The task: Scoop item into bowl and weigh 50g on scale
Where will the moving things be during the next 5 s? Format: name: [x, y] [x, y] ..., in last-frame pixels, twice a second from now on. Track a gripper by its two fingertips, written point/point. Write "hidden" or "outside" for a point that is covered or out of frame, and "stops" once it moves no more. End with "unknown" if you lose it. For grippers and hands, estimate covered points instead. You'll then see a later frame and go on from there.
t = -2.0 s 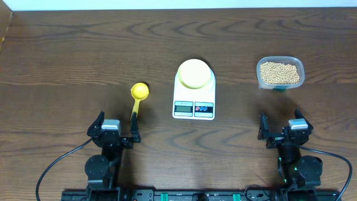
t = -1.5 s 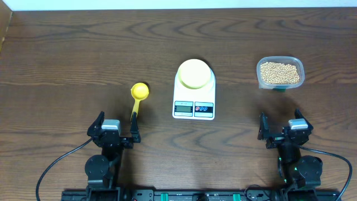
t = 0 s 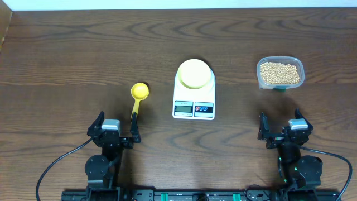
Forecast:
robot's left gripper: [105, 112]/[134, 114] [105, 112]/[134, 114] [105, 112]/[134, 114] [105, 112]/[134, 114] [105, 112]/[134, 114] [105, 112]/[134, 114] [105, 112]/[134, 114] [105, 112]/[134, 114] [102, 109]/[133, 110] [92, 104]/[127, 106] [89, 77]/[124, 79]

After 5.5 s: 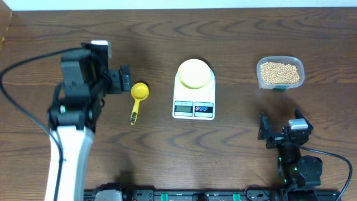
robot's left gripper: [96, 66]/[127, 67] [108, 79]/[134, 78] [134, 97]/[137, 96] [138, 106]/[140, 106] [130, 113]/[145, 114] [132, 106]/[151, 107] [139, 101]/[151, 102] [140, 101]/[148, 101] [140, 101]/[145, 100] [136, 99]/[141, 98] [136, 99]/[140, 98]

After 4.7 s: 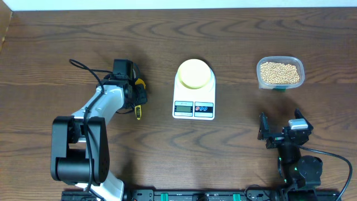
yellow measuring scoop: [138, 94] [137, 94] [133, 76] [121, 37] [114, 22] [113, 21] [117, 22] [120, 18] [128, 15] [144, 17] [158, 19]
robot's left gripper: [135, 99]/[141, 98] [137, 99]/[139, 98] [134, 84]/[136, 84] [120, 35]/[122, 34] [118, 25]/[120, 23] [118, 25]/[120, 23] [121, 25]/[122, 23] [128, 20]/[128, 17] [132, 17]/[131, 14] [154, 19]/[153, 16] [163, 22]/[163, 19]
robot's right gripper: [263, 113]/[294, 110] [263, 113]/[294, 110] [263, 113]/[294, 110] [263, 113]/[294, 110] [263, 113]/[294, 110] [273, 105]/[309, 104] [270, 58]/[308, 51] [240, 26]/[268, 11] [233, 9]/[240, 8] [199, 19]/[212, 18] [189, 28]/[197, 27]

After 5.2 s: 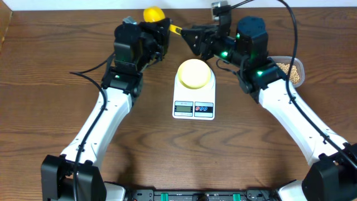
yellow measuring scoop: [162, 20] [174, 21] [177, 21] [177, 21] [189, 23] [244, 28] [291, 46] [294, 65] [288, 68] stops
robot's left gripper: [170, 23]/[170, 21] [180, 25]/[180, 22] [183, 25]/[183, 22] [183, 25]/[183, 22] [183, 32]/[184, 15] [171, 25]/[191, 18] [168, 23]/[193, 24] stops
robot's right gripper: [181, 33]/[191, 30] [182, 32]/[188, 30] [185, 33]/[189, 31] [185, 30]/[188, 29] [187, 29]/[187, 29] [234, 16]/[234, 16] [303, 47]/[303, 47] [289, 66]/[289, 66] [289, 67]/[289, 67] [289, 68]/[289, 69] [279, 65]/[300, 67]

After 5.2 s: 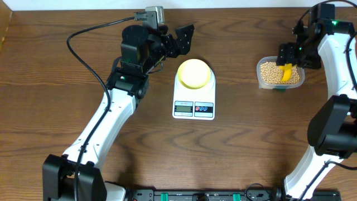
robot's left gripper: [168, 26]/[192, 26] [168, 26]/[192, 27] [168, 27]/[192, 27] [168, 29]/[192, 29] [161, 35]/[188, 35] [142, 25]/[174, 28] [163, 54]/[190, 48] [167, 87]/[189, 99] [186, 96]/[199, 118] [183, 105]/[186, 130] [191, 118]/[183, 142]
robot's right gripper: [278, 62]/[302, 65] [287, 64]/[291, 65] [285, 65]/[285, 65] [279, 67]/[291, 68] [274, 58]/[302, 61] stops

